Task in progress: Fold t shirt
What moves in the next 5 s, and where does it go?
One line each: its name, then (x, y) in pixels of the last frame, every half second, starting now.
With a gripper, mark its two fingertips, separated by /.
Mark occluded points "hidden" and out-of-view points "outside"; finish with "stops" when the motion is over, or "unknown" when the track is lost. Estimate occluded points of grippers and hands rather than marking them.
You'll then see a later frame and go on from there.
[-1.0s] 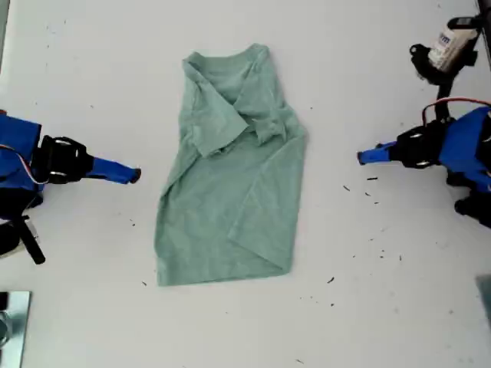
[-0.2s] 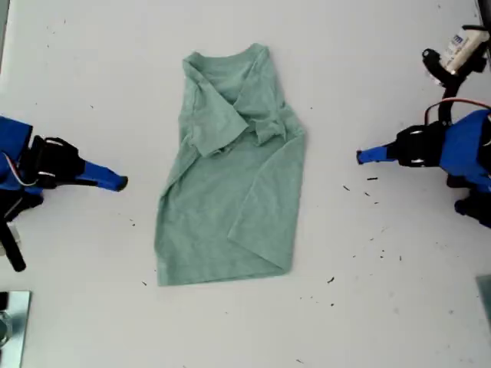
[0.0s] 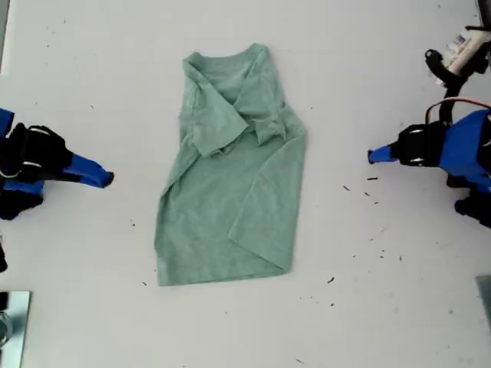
robot's left gripper: (109, 184)/(109, 184) (119, 256)/(119, 257) (126, 267)/(156, 278) (138, 251)/(165, 255) (165, 261)/(165, 261) (141, 246)/(142, 246) (220, 248)/(221, 248) (227, 233)/(246, 239) (131, 225)/(131, 225) (108, 224)/(108, 224) (194, 245)/(214, 253)
robot's right gripper: (376, 157)/(374, 157) (379, 161)/(377, 161) (379, 163)/(377, 162) (378, 170)/(376, 170) (380, 176)/(378, 176) (380, 178)/(378, 178) (381, 181)/(379, 181) (381, 182)/(379, 182) (381, 181)/(379, 181) (379, 184)/(377, 184) (294, 217)/(270, 228)

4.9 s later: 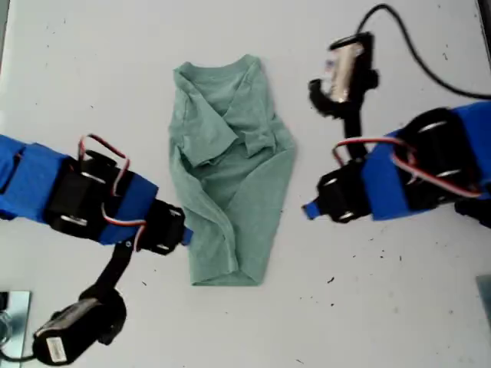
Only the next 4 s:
green t-shirt: (229, 168) (229, 168) (229, 169) (229, 178) (227, 188) (223, 180) (218, 153) stops
robot's left gripper: (179, 239)/(182, 240) (186, 243)/(220, 256) (185, 251)/(214, 262) (197, 254)/(198, 255) (202, 295)/(203, 295) (204, 228)/(205, 228) (198, 130)/(212, 131) (119, 56)/(123, 49) (133, 160)/(134, 158)
robot's right gripper: (319, 203)/(314, 205) (282, 231)/(249, 248) (273, 244)/(244, 259) (272, 253)/(269, 255) (276, 274)/(273, 276) (260, 187)/(258, 188) (251, 89)/(230, 94) (338, 42)/(315, 38) (377, 155)/(361, 153)

